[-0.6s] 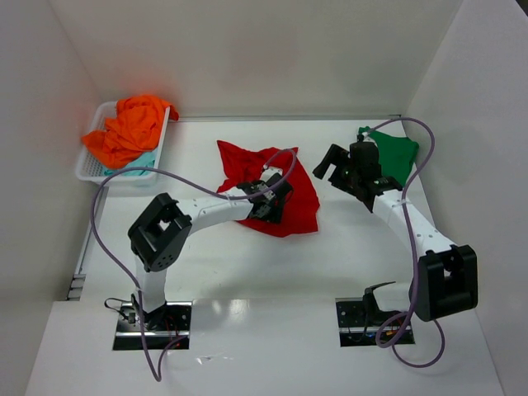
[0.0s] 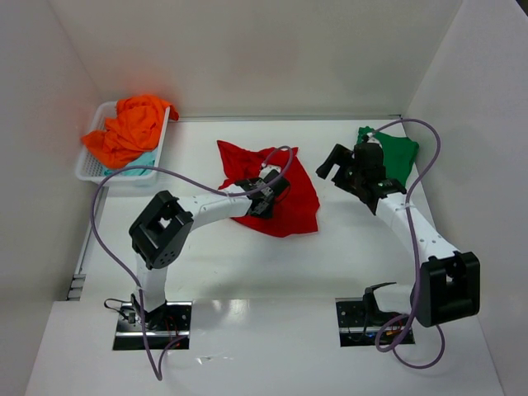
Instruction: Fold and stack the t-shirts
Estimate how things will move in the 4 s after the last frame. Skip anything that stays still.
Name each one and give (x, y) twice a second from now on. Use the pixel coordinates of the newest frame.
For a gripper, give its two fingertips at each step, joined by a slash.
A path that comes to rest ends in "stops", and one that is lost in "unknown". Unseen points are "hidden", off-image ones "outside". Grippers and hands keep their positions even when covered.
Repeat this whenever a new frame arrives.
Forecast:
red t-shirt: (269, 190) (266, 190) (263, 190) (259, 189) (255, 189) (248, 177) (260, 170) (273, 163) (276, 164)
left gripper: (243, 188)/(254, 206) (231, 173)/(235, 184) (218, 158)/(216, 162) (192, 152)/(190, 156) (184, 156)/(182, 159) (176, 152)/(173, 156) (161, 147)/(159, 153) (147, 143)/(145, 149) (137, 150)/(135, 157)
right gripper: (320, 176)/(335, 183) (315, 192)/(331, 202) (310, 209)/(328, 221) (301, 219)/(321, 230) (302, 221)/(308, 226) (320, 154)/(322, 158) (339, 139)/(342, 146) (358, 125)/(361, 134) (367, 130)/(371, 140)

